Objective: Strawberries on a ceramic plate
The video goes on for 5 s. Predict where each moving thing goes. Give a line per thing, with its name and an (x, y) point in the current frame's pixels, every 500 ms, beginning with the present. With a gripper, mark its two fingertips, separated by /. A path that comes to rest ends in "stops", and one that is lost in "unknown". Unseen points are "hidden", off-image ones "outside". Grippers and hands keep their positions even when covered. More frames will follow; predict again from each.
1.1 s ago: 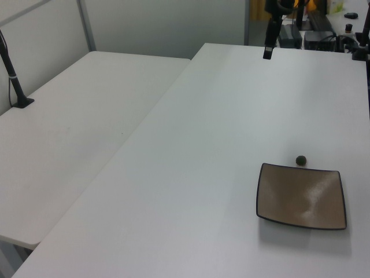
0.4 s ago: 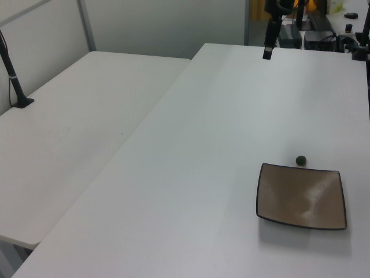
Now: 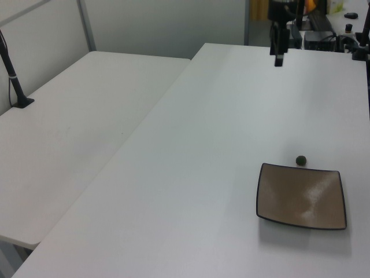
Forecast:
small strawberry: (301, 160) (301, 160) (301, 160) (301, 160) (301, 160) (301, 160) (301, 160) (302, 161) (303, 150) (303, 119) (301, 92)
gripper: (274, 56)/(278, 67) (282, 75)/(294, 85) (292, 94)/(306, 104) (301, 111)/(316, 121) (299, 134)/(314, 146) (294, 147)/(310, 161) (295, 155)/(308, 166) (299, 160)/(305, 165) (301, 154)/(307, 159) (302, 121)/(307, 125) (297, 87)/(302, 92)

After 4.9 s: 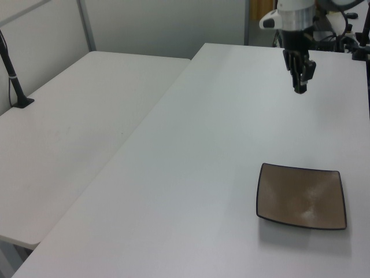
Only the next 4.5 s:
small strawberry: (300, 88) (305, 108) (308, 134) (299, 174) (298, 196) (300, 202) (302, 204) stops
gripper: (298, 88)/(303, 92) (303, 105)/(307, 111) (306, 132)/(309, 138) (296, 171)/(297, 178) (296, 194)/(296, 201) (297, 200)/(298, 207) (291, 185)/(291, 205) (277, 129)/(277, 147) (278, 66)/(269, 78) (275, 55)/(269, 66)

